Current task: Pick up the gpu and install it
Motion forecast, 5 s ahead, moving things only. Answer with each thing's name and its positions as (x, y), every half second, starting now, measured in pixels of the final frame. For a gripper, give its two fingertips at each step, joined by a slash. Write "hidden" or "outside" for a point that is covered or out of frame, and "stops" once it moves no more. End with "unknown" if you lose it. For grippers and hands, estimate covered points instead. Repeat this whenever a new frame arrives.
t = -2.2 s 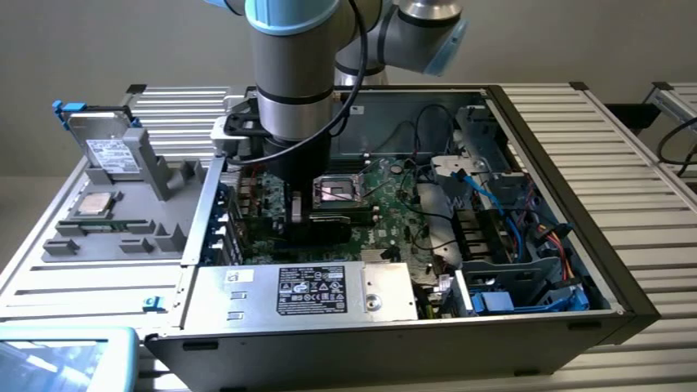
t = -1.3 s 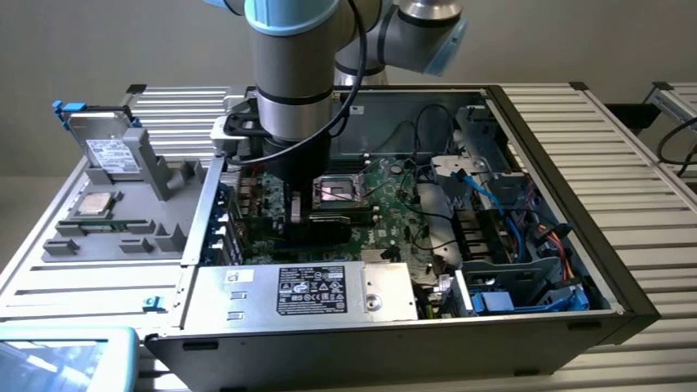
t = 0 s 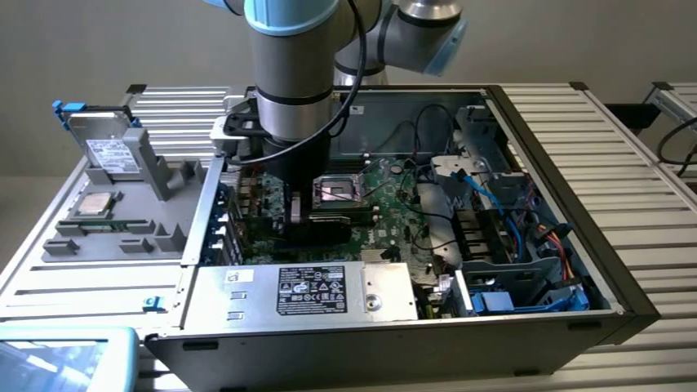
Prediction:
gripper: (302, 227)/(301, 237) (302, 227)/(301, 238) (303, 224)/(302, 239) (307, 223)/(306, 237) (307, 217)/(306, 231) (306, 206)/(305, 220) (304, 195)/(304, 210) (304, 192)/(303, 207) stops

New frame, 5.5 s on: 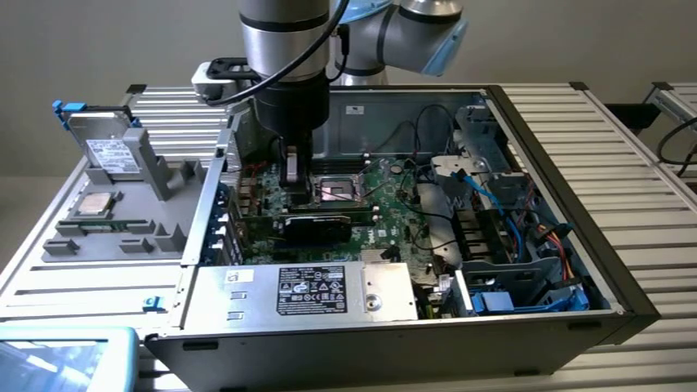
gripper: (302, 200)/(302, 201) (295, 202)/(295, 203) (296, 205)/(296, 206) (296, 208)/(296, 209) (293, 208)/(293, 209) (293, 211)/(293, 212) (293, 213)/(293, 214) (293, 216)/(293, 217) (293, 218)/(293, 218) (294, 211)/(294, 212) (296, 210)/(296, 211)

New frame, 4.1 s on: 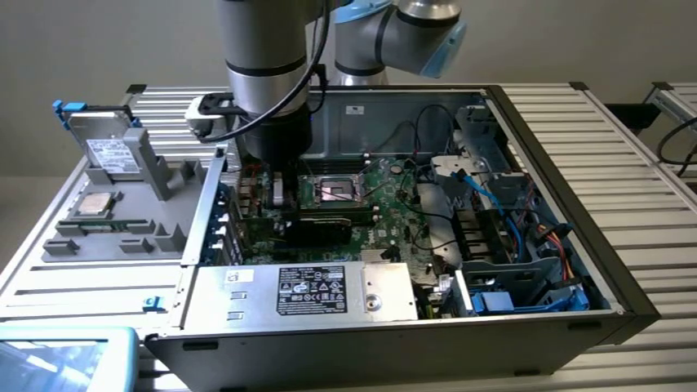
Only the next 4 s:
gripper: (293, 216)/(293, 217) (294, 211)/(294, 212) (300, 210)/(299, 211) (308, 210)/(308, 211) (309, 213)/(309, 214) (310, 216)/(310, 217) (310, 218)/(310, 219) (309, 209)/(309, 210) (306, 202)/(306, 203)

